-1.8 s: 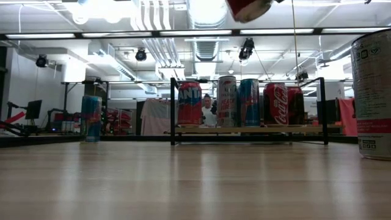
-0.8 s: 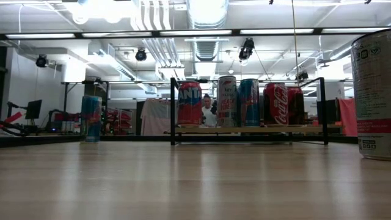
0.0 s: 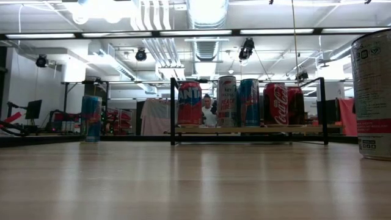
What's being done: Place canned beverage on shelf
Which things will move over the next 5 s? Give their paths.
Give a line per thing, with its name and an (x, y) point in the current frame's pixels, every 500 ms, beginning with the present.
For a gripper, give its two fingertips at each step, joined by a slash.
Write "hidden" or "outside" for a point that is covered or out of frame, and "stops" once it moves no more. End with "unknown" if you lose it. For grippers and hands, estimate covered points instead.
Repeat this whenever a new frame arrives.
red soda can: hidden hidden hidden (211, 17) (211, 16) (213, 15) (226, 18) (263, 22) (286, 39) (305, 59) (307, 81)
robot's left gripper: outside outside outside (214, 4)/outside (214, 4)/outside (214, 1)/outside outside outside outside outside outside
robot's right gripper: outside outside outside outside outside outside/(218, 5) outside/(230, 9) outside/(259, 14) (280, 24)/(282, 35) (303, 46)/(306, 54) (300, 76)/(304, 80)

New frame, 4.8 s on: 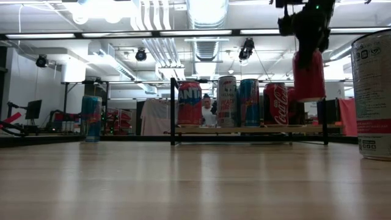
red soda can: (309, 76) (306, 89) (303, 101) stops
robot's right gripper: (302, 65)/(305, 70) (301, 88)/(304, 90) (297, 93)/(301, 94) (297, 95)/(300, 95) (296, 96)/(299, 95) (295, 95)/(299, 95) (296, 96)/(300, 95) (295, 95)/(300, 95) (295, 95)/(300, 95) (294, 95)/(300, 95) (297, 96)/(303, 96)

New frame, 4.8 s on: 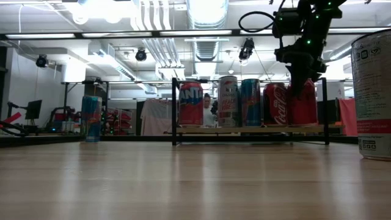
red soda can: (302, 102) (302, 101) (303, 100) (305, 100) (307, 99) (301, 86) (302, 81) (304, 90) (303, 97) (306, 103) (325, 127)
robot's right gripper: (296, 95)/(303, 96) (296, 94)/(303, 95) (295, 92)/(302, 92) (295, 92)/(303, 92) (298, 92)/(306, 93) (295, 77)/(303, 81) (292, 68)/(299, 73) (297, 87)/(304, 89) (296, 89)/(302, 90) (295, 89)/(303, 90) (297, 90)/(305, 91)

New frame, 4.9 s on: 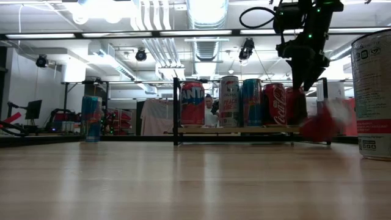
red soda can: (319, 125) (342, 131) (343, 131) (345, 133) (344, 128) (342, 120) (313, 92) (256, 45) (246, 40) (237, 36) (230, 33)
robot's left gripper: outside outside (151, 1)/outside (149, 8)/(149, 3) (148, 10)/(148, 6) (148, 9)/(148, 5) (152, 3)/outside outside outside (207, 8)/outside (210, 12)/outside
robot's right gripper: (296, 90)/(305, 91) (293, 70)/(305, 78) (326, 80)/(347, 85) (338, 112)/(354, 108) (356, 131)/(370, 123) (352, 150)/(363, 143) (311, 106)/(320, 103) (221, 29)/(226, 31) (206, 31)/(212, 30) (205, 29)/(210, 28) (207, 30)/(214, 22)

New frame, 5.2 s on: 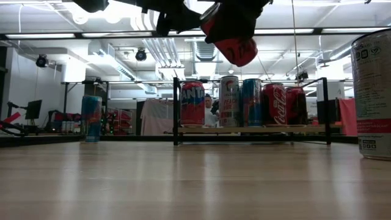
red soda can: (229, 35) (230, 36) (229, 36) (212, 28) hidden hidden hidden hidden hidden (268, 18) (294, 47)
robot's left gripper: (214, 18)/outside (214, 27)/(233, 9) (215, 25)/(231, 11) (192, 8)/outside outside outside outside outside outside outside outside
robot's right gripper: (208, 40)/(214, 28) (209, 41)/(215, 28) (208, 41)/(214, 27) (217, 18)/(228, 3) outside outside outside outside outside outside/(247, 3) (287, 40)/(289, 46)

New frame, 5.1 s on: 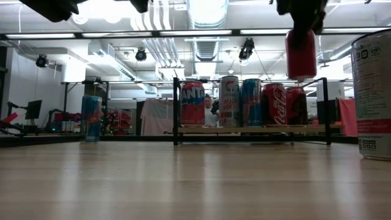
red soda can: (301, 54) (303, 85) (303, 96) (302, 101) stops
robot's right gripper: (292, 47)/(295, 52) (295, 78)/(299, 80) (296, 93)/(300, 93) (291, 93)/(295, 92) (292, 100)/(296, 98) (292, 100)/(296, 97) (291, 95)/(296, 92) (284, 73)/(291, 73) (298, 78)/(299, 78) (300, 81)/(300, 81) (304, 85)/(304, 85)

